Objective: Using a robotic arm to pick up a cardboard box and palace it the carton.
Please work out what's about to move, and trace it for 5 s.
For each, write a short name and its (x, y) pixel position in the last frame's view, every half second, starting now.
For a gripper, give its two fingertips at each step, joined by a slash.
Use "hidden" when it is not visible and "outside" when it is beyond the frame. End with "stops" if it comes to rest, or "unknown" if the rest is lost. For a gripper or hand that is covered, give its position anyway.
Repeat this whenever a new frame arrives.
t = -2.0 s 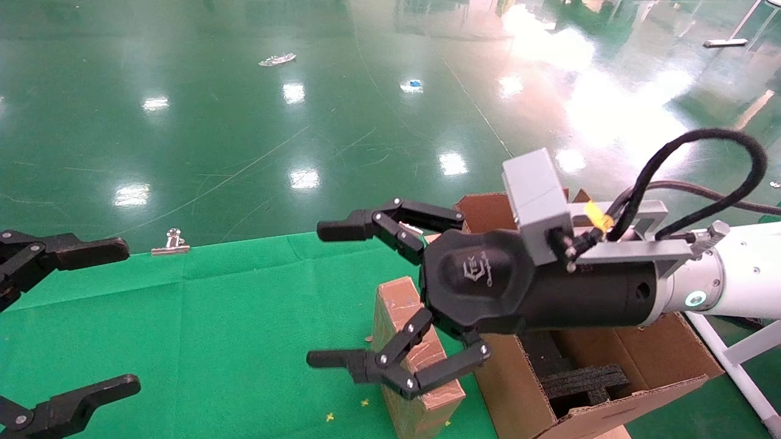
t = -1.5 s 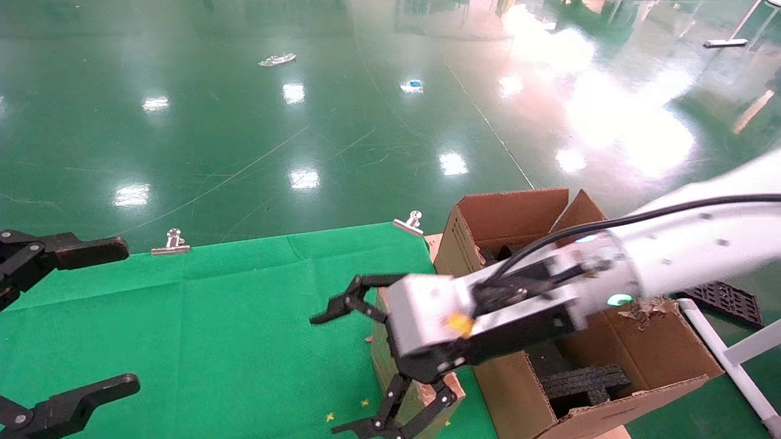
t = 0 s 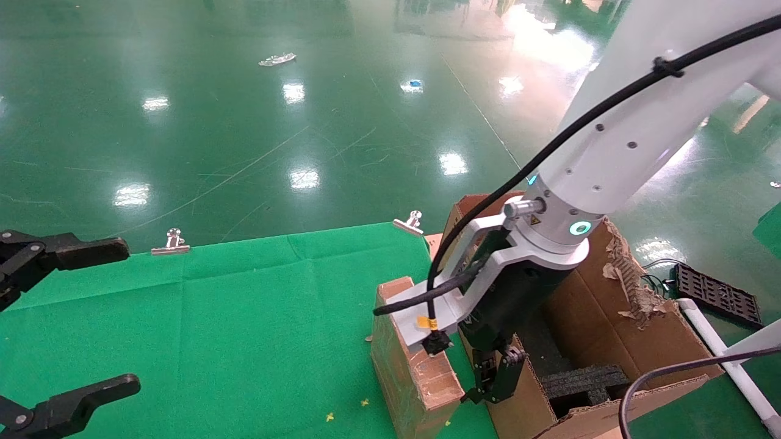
small brown cardboard box: (412, 360) (412, 360) (412, 360) (413, 360) (419, 361) (424, 362) (425, 303) (452, 218) (588, 195) (619, 283) (609, 299)
robot's left gripper: outside/(27, 308) outside/(27, 308) outside/(27, 308) outside/(27, 308) outside/(27, 308) (38, 438)/(33, 311) (56, 408)/(51, 325) (67, 377)/(64, 347) (68, 365)/(67, 358) (68, 366)/(67, 356) (65, 383)/(63, 342)
robot's right gripper: (459, 396)/(427, 336) (451, 398)/(423, 338) (433, 362)/(431, 303) (399, 376)/(424, 330) (411, 392)/(434, 344) (426, 388)/(445, 346) (426, 360)/(437, 336) (464, 211)/(471, 203) (582, 211)/(589, 207) (623, 280)/(631, 277) (618, 298)/(626, 295)

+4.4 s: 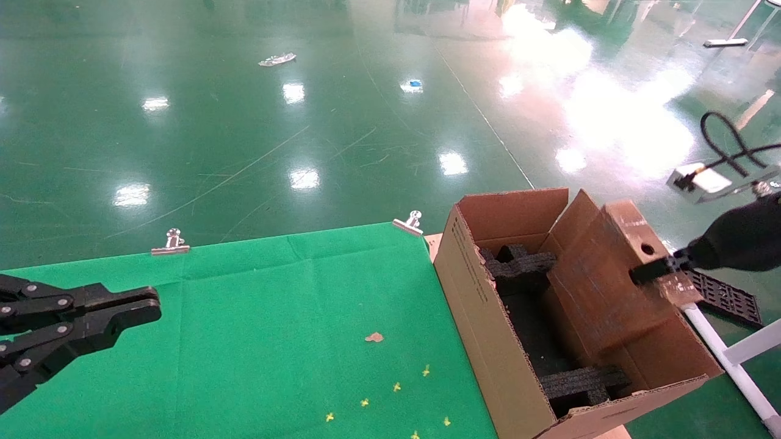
small brown cardboard box: (620, 280) (614, 295) (592, 312) (589, 316) (585, 319) (574, 322) (561, 325) stops
robot's left gripper: (68, 365)/(67, 357) (67, 377)/(64, 346) (55, 410)/(50, 324) (38, 438)/(33, 311) outside/(27, 308) stops
robot's right gripper: (619, 272)/(627, 269) (622, 295)/(631, 292) (597, 318)/(605, 315) (586, 334)/(592, 331) (589, 331)/(598, 327) (588, 322)/(609, 313) (579, 241)/(611, 227) (564, 162)/(598, 139) (482, 181)/(508, 152) (404, 218)/(424, 180) (350, 266)/(364, 209)

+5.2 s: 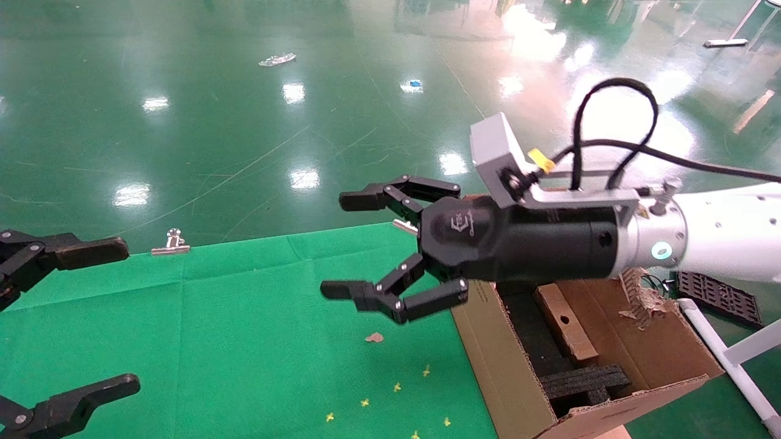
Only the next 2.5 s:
robot's right gripper: (337, 291)/(347, 222) (326, 361)/(329, 259) stops

